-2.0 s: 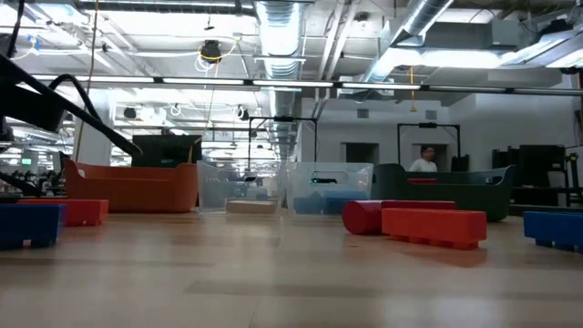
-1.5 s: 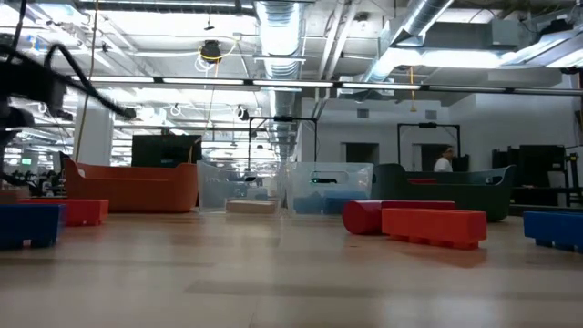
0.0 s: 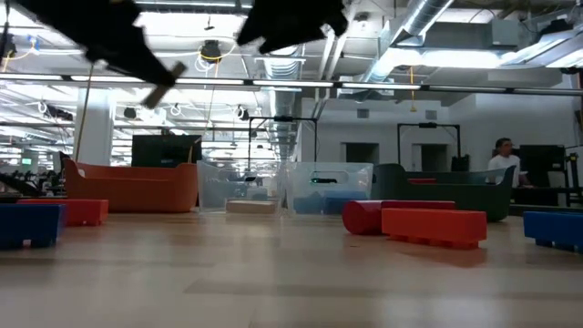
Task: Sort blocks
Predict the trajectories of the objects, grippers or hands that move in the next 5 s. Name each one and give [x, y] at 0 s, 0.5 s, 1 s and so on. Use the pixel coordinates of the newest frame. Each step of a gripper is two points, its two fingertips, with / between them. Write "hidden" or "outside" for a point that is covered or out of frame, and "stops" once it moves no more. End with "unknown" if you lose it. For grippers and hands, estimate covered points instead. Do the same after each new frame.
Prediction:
wooden block: [164, 85] [199, 136] [234, 187] [233, 204] stops
red toy brick: [63, 212] [63, 212] [63, 212] [63, 212] [63, 212] [63, 212] [63, 212] [63, 212] [61, 211] [60, 211] [90, 177]
robot's left gripper: [169, 82]/[173, 82] [232, 119]/[236, 119] [250, 171]/[255, 171] [241, 119]/[243, 121] [153, 81]/[144, 70] [43, 112]/[31, 107] [64, 146]/[48, 148] [97, 180]/[75, 192] [94, 210]/[70, 220] [87, 213]/[69, 219] [106, 166]/[102, 169]
robot's right gripper: [239, 42]/[262, 51] [268, 59]/[289, 69] [270, 52]/[290, 62] [284, 55]/[306, 69] outside/[310, 20] [276, 21]/[305, 48] outside/[284, 21] outside/[271, 11] outside/[272, 0] stops

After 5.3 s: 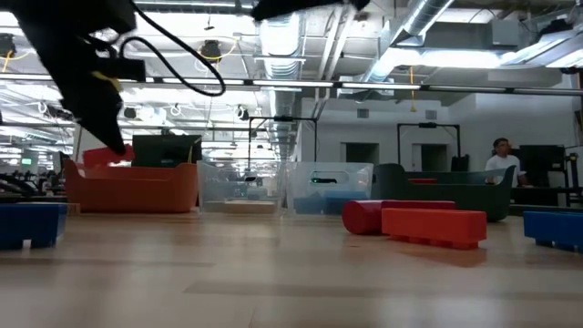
robot's left gripper: [120, 148]/[122, 152] [128, 161]/[133, 163] [115, 176]/[123, 178] [137, 145]/[145, 146] [111, 138]/[102, 138] [68, 180]/[38, 190] [66, 118]/[14, 101] [35, 174]/outside [59, 182]/[11, 184] [62, 210]/[10, 219] [48, 221]/[4, 231]
robot's right gripper: outside/[258, 17] outside/[237, 13] outside/[237, 7] outside/[238, 10] outside/[242, 16] outside/[240, 18] [332, 27]/[344, 41] [329, 3]/[344, 23] outside/[334, 9] stops

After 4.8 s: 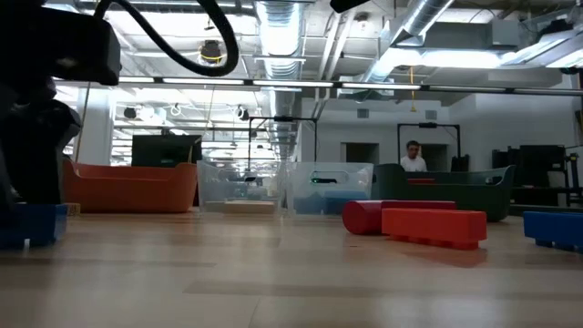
blue toy brick: [24, 225] [27, 223] [102, 126] [187, 13] [183, 8] [197, 11] [196, 6] [194, 8] [218, 47] [259, 106] [300, 166]
robot's left gripper: [55, 219]/[3, 231] [35, 226]/[7, 232] [130, 133]/[117, 130] [225, 7]/outside outside outside outside outside [188, 65]/[175, 43] [130, 75]/[104, 62] [30, 103]/outside
robot's right gripper: outside/[334, 9] outside/[334, 9] outside/[353, 9] [292, 2]/[312, 8] outside outside outside outside [271, 61]/[273, 56] [291, 138]/[300, 135] [308, 155]/[319, 153]

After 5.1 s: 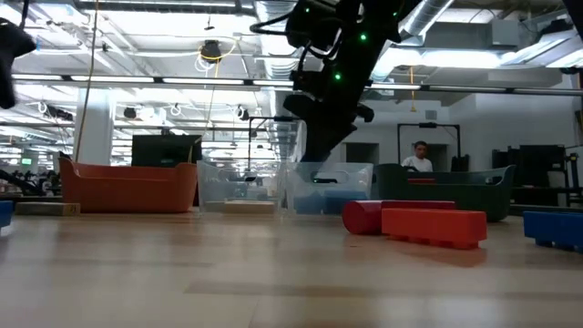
blue toy brick: [308, 178] [308, 188] stops
blue toy brick: [561, 231] [561, 231] [561, 231] [561, 231] [561, 231] [561, 231] [547, 231] [524, 232] [486, 232] [486, 232] [517, 232]
orange-red toy brick: [434, 227] [434, 227] [434, 227] [434, 227] [434, 227] [434, 227] [434, 227] [434, 227] [413, 226] stops
robot's left gripper: [12, 104]/outside outside [35, 125]/outside [17, 121]/outside outside outside outside outside outside outside outside
robot's right gripper: [307, 157]/[318, 155] [305, 113]/[316, 115] [371, 128]/[359, 128] [434, 177]/[416, 169] [506, 180]/[480, 175] outside outside outside [556, 174]/[483, 163] [532, 204]/[453, 186] [540, 252]/[460, 224]

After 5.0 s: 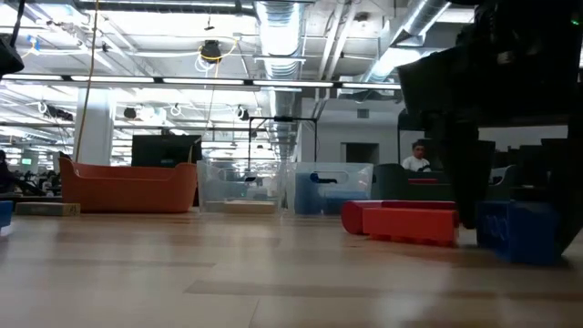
blue toy brick: [517, 232] [525, 235] [533, 237] [521, 234] [405, 155] [339, 135] [339, 183] [339, 192] stops
blue toy brick: [2, 215] [2, 215] [2, 215] [2, 215] [2, 215] [2, 215] [2, 215] [2, 215] [0, 215] [0, 215] [10, 204]
dark red cylinder: [367, 217] [367, 217] [368, 217] [368, 217] [359, 216] [342, 213] [323, 210] [312, 209] stops
orange-red toy brick: [411, 226] [409, 226] [408, 226] [407, 226] [397, 225] [391, 225] stops
robot's left gripper: outside outside outside outside [5, 122]/outside [24, 118]/outside outside [15, 185]/outside [7, 203]/outside [10, 186]/outside outside
robot's right gripper: [540, 252]/[460, 224] [548, 257]/[462, 229] outside/[470, 210] [559, 245]/[490, 228] [398, 126]/[381, 125] [324, 133]/[327, 130] [334, 132]/[338, 134] [301, 43]/[302, 52] outside/[318, 14] stops

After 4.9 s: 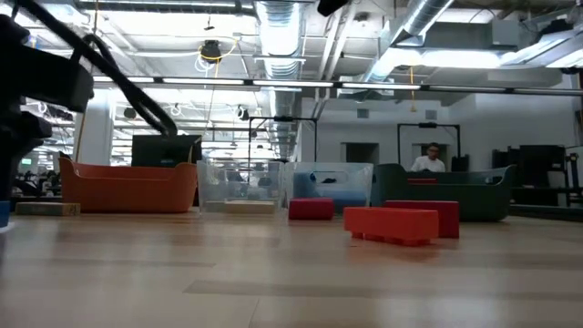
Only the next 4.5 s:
blue toy brick: [0, 215] [50, 162] [89, 119] hidden hidden hidden hidden hidden [138, 12] [144, 15]
robot's left gripper: outside outside [151, 95]/[145, 93] [212, 7]/outside outside outside outside outside outside outside
robot's right gripper: outside/[321, 14] outside/[321, 13] [295, 49]/[302, 55] outside/[260, 6] outside outside outside [209, 5]/[229, 22] [158, 50]/[185, 65] [188, 89]/[205, 105]

